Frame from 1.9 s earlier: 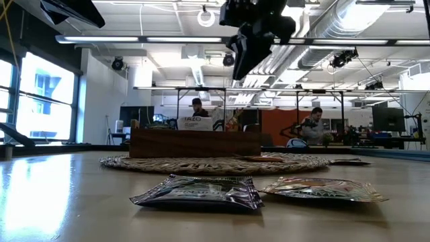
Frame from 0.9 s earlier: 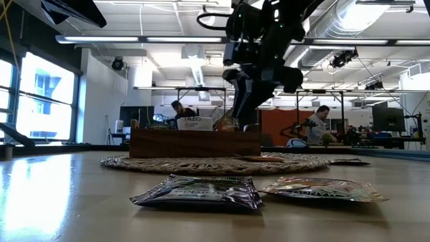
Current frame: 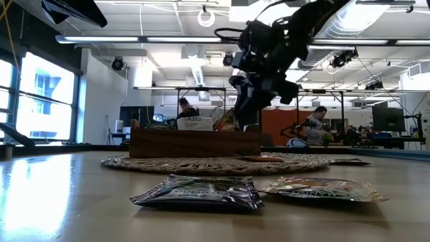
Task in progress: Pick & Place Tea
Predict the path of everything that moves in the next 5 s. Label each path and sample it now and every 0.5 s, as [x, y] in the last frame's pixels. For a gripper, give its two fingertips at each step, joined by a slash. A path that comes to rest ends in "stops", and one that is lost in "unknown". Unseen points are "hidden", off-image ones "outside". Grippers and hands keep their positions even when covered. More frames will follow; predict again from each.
orange tea packet: [227, 124] [229, 127] [231, 114] [235, 84] [235, 96] [234, 120] [233, 130] stops
robot's left gripper: [106, 22]/[106, 22] [107, 22]/[107, 22] [107, 22]/[107, 22] [108, 22]/[108, 22] [108, 22]/[108, 22] [107, 22]/[107, 22] [108, 22]/[108, 22] [104, 22]/[104, 22] [101, 25]/[101, 25] [29, 42]/[25, 38] outside
robot's right gripper: [235, 119]/[232, 117] [237, 126]/[237, 126] [237, 104]/[237, 104] [250, 79]/[250, 79] [247, 98]/[247, 98] [242, 111]/[241, 110] [247, 100]/[239, 97] [263, 31]/[256, 36] outside [296, 18]/[280, 35] [322, 68]/[294, 86]

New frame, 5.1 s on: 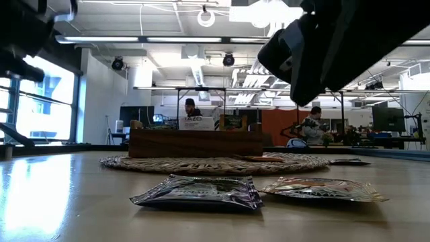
robot's left gripper: outside outside outside outside [27, 156]/outside [25, 159]/outside [21, 180]/outside outside [2, 194]/[0, 194] outside [6, 176]/outside
robot's right gripper: [327, 82]/[298, 98] [323, 81]/[292, 93] [320, 81]/[289, 93] [317, 77]/[287, 90] [316, 76]/[286, 88] [316, 75]/[286, 88] [316, 75]/[285, 87] [313, 70]/[283, 84] [331, 91]/[299, 101] outside/[149, 7] outside

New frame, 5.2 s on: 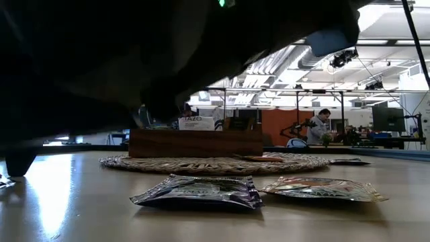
orange and yellow tea packet: [2, 182] [1, 182] hidden hidden [42, 184] [129, 177] [129, 177] [132, 177] [137, 177] [166, 176] [174, 173]
dark foil tea packet: [199, 192] [199, 192] [199, 192] [199, 192] [199, 192] [198, 192] [198, 192] [196, 192] [193, 193] [188, 196] [187, 196]
robot's left gripper: outside outside outside outside [61, 157]/[60, 157] [176, 135]/[176, 135] [197, 116]/[197, 116] [187, 135]/[163, 128] [183, 168]/[149, 176] [183, 177]/[172, 183] [184, 165]/[184, 165]
robot's right gripper: outside [1, 158]/[1, 158] [29, 172]/[29, 172] [36, 175]/[37, 175] [242, 65]/[242, 65] [323, 3]/[323, 3] outside outside [343, 44]/[343, 44] [329, 51]/[329, 50] [329, 50]/[329, 50]

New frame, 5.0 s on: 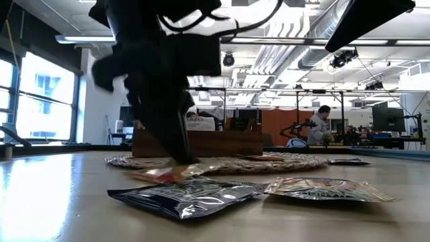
orange and yellow tea packet: [175, 173] [242, 87] [229, 114] [234, 130] stops
shiny orange Teavana tea packet: [328, 190] [328, 190] [328, 190] [328, 190] [328, 190] [328, 190] [328, 190] [328, 190] [328, 190] [342, 193] [355, 196]
robot's left gripper: [185, 162]/[185, 162] [237, 70]/[237, 70] [227, 99]/[228, 99] [238, 116]/[238, 116] [235, 123]/[237, 124] [225, 112]/[230, 115] [191, 46]/[194, 46] [144, 5]/[147, 3] [117, 37]/[121, 38] [117, 38]/[121, 38] [114, 39]/[118, 39]
robot's right gripper: [329, 50]/[329, 50] [328, 50]/[328, 50] [329, 50]/[329, 50] [328, 50]/[328, 50] [327, 49]/[327, 49] [321, 44]/[321, 44] [322, 71]/[321, 70] [276, 118]/[269, 123] [311, 75]/[268, 87] [325, 185]/[287, 175] [332, 211]/[300, 202]

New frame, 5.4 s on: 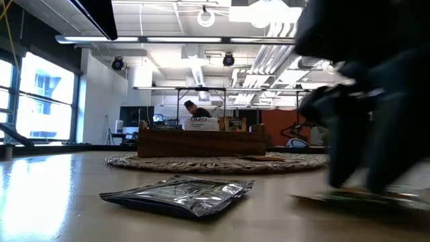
shiny orange Teavana tea packet: [366, 198] [400, 196] [399, 193] [352, 156] [290, 97] [255, 89] [242, 107] [236, 114] [230, 120] [229, 126] [236, 131]
robot's right gripper: [387, 229]/[349, 215] outside/[374, 123] outside/[356, 219] [370, 234]/[364, 232] [259, 80]/[259, 80] [248, 97]/[248, 97] [235, 111]/[235, 111] [232, 116]/[235, 116] [225, 104]/[233, 104] [224, 114]/[224, 114] [237, 127]/[237, 127]

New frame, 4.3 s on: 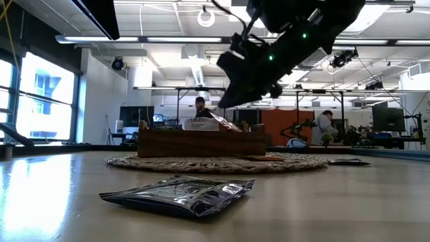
shiny orange Teavana tea packet: [226, 124] [234, 129] [238, 131] [241, 132] [243, 132] stops
flat orange tea packet: [261, 158] [261, 158] [261, 158] [261, 158] [261, 158] [259, 158] [255, 159] [252, 156] [248, 109] [244, 115] [241, 125]
robot's left gripper: [115, 39]/[119, 39] [115, 40]/[118, 40] [114, 40]/[118, 40] [112, 36]/[116, 36] [93, 15]/[96, 10] [129, 44]/[133, 36] [157, 47]/[162, 40] [155, 48]/[160, 41] stops
robot's right gripper: [219, 105]/[223, 106] [225, 121]/[226, 121] [231, 113]/[231, 113] [245, 22]/[246, 22] [284, 9]/[283, 9] [265, 120]/[262, 118] [267, 166]/[265, 160] [267, 167]/[267, 166] [249, 105]/[249, 105] [244, 112]/[244, 112] [243, 122]/[243, 120]

